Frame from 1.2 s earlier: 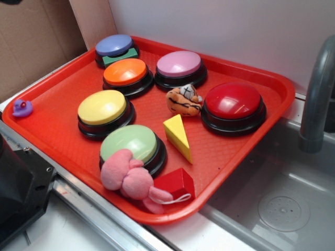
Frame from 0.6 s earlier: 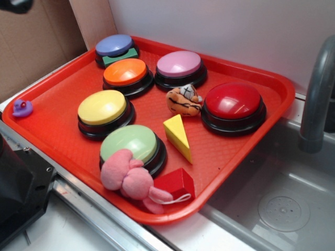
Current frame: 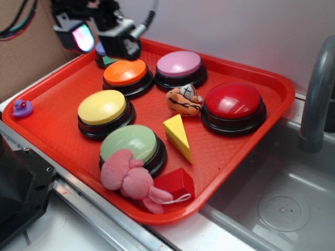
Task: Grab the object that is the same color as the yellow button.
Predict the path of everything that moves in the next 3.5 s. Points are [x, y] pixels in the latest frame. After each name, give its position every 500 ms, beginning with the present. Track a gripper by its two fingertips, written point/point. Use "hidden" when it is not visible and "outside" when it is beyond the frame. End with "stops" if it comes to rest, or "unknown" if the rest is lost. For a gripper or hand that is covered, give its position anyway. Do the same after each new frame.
yellow triangular block: [178, 136] [178, 136] [178, 136] [178, 137] [178, 139] [153, 117] [111, 79] [77, 49]
robot's right gripper: [92, 55]/[128, 59] [141, 97]/[182, 102] [161, 125]/[203, 131] [164, 132]/[205, 140] [170, 135]/[201, 140] [167, 133]/[196, 140] [143, 79]/[171, 86] [70, 41]/[93, 46]

